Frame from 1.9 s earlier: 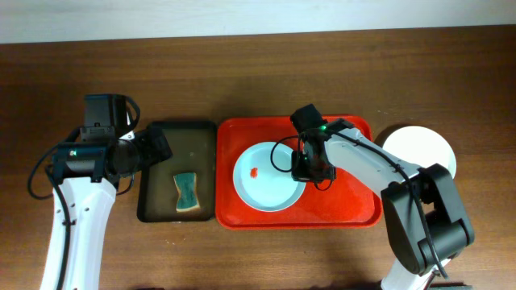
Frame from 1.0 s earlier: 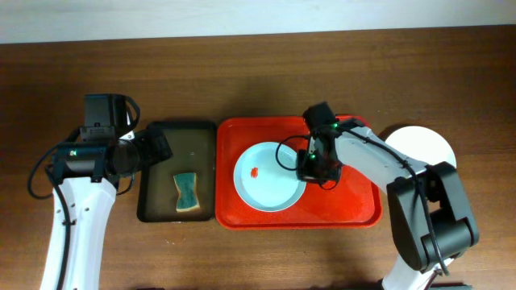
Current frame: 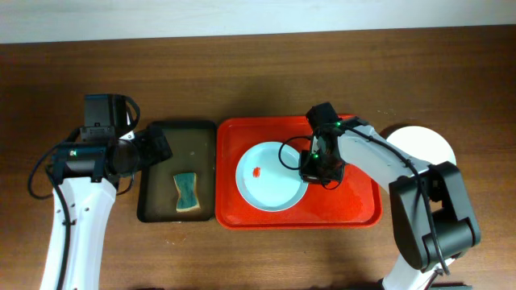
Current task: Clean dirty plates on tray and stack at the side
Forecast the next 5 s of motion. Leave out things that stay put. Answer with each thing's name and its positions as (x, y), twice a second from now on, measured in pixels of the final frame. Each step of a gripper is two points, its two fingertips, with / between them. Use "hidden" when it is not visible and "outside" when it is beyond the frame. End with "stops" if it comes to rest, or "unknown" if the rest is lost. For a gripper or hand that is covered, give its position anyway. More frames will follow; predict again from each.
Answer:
green and yellow sponge: (186, 192) (186, 192) (186, 192) (186, 192) (186, 192) (186, 192) (186, 192) (185, 184) (188, 180) (198, 174) (241, 167)
robot's left gripper: (121, 162)/(162, 145) (121, 162)/(162, 145) (121, 162)/(162, 145) (121, 162)/(162, 145) (124, 158)/(164, 141) (171, 188)/(193, 184) (180, 194)/(194, 192) (186, 183)/(187, 183) (180, 162)/(180, 162) (189, 167)/(189, 167) (246, 163)/(246, 163)
robot's right gripper: (305, 181)/(309, 182) (306, 179)/(306, 179) (306, 179)/(306, 179) (305, 178)/(305, 178) (304, 178)/(304, 178) (304, 178)/(305, 179) (304, 179)/(305, 179) (304, 178)/(305, 179) (304, 178)/(305, 178) (300, 178)/(300, 178) (299, 178)/(299, 178)

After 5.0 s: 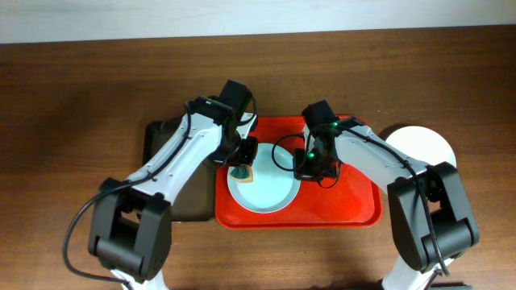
green and yellow sponge: (241, 167) (250, 171) (256, 173) (248, 173) (245, 175) (248, 172) (240, 177) (240, 172) (210, 167) (187, 174) (184, 185)
robot's left gripper: (246, 163)/(246, 163) (249, 166)/(249, 166) (265, 178)/(265, 178) (248, 165)/(248, 165) (246, 181)/(246, 181) (251, 169)/(251, 169) (245, 176)/(245, 176) (244, 170)/(244, 170) (255, 181)/(255, 181) (178, 172)/(178, 172) (185, 183)/(185, 183)

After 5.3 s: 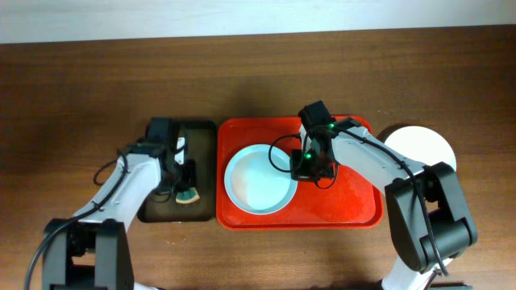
green and yellow sponge: (186, 186) (214, 185) (242, 184) (252, 175) (242, 177) (236, 179) (213, 181) (191, 182) (183, 188) stops
robot's left gripper: (187, 185)/(187, 185) (199, 162)/(199, 162) (246, 177)/(246, 177) (254, 164)/(254, 164) (246, 178)/(246, 178) (244, 172)/(244, 172) (249, 181)/(249, 181) (175, 169)/(175, 169) (174, 189)/(191, 187) (101, 154)/(142, 134) (99, 155)/(140, 134)

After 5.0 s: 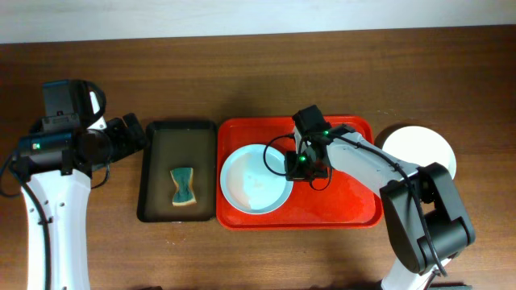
light blue plate: (256, 179) (252, 131) (226, 116) (195, 111) (197, 112) (207, 116) (217, 119) (329, 125) (400, 133) (407, 144) (415, 155)
robot's right gripper: (290, 177)/(290, 177) (299, 132)/(299, 132) (241, 129)/(241, 129) (224, 103)/(224, 103) (199, 101)/(200, 101) (203, 100)/(203, 100) (253, 113)/(253, 113) (355, 122)/(355, 122) (459, 173)/(459, 173) (418, 169)/(432, 178) (340, 162)/(375, 159)

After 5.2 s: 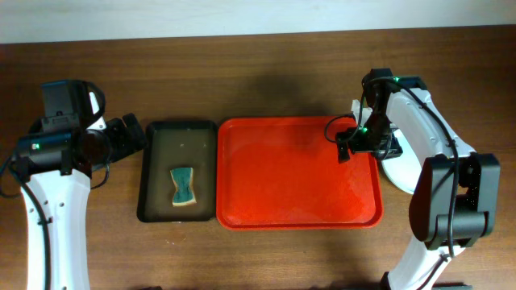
robot's left gripper: (99, 155)/(140, 134) (99, 155)/(140, 134) (99, 155)/(140, 134) (99, 155)/(140, 134) (99, 155)/(140, 134) (99, 155)/(140, 134) (99, 155)/(140, 134) (99, 155)/(140, 134) (99, 155)/(140, 134) (81, 158)/(127, 135) (92, 221)/(138, 199)
robot's right gripper: (340, 162)/(375, 159) (340, 154)/(376, 151) (370, 133)/(418, 127) (400, 235)/(458, 202) (411, 268)/(472, 239) (348, 184)/(401, 162) (327, 192)/(366, 173) stops

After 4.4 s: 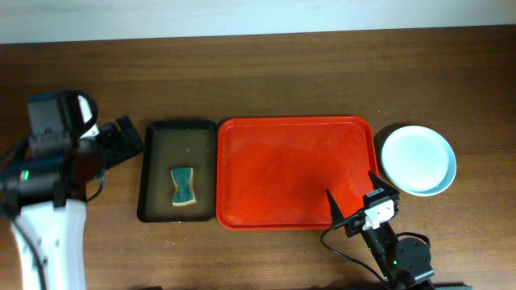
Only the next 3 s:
robot's left gripper: (91, 155)/(135, 133) (85, 212)/(133, 189) (74, 182)/(127, 180) (122, 178)/(163, 174) (129, 185)/(173, 183) stops

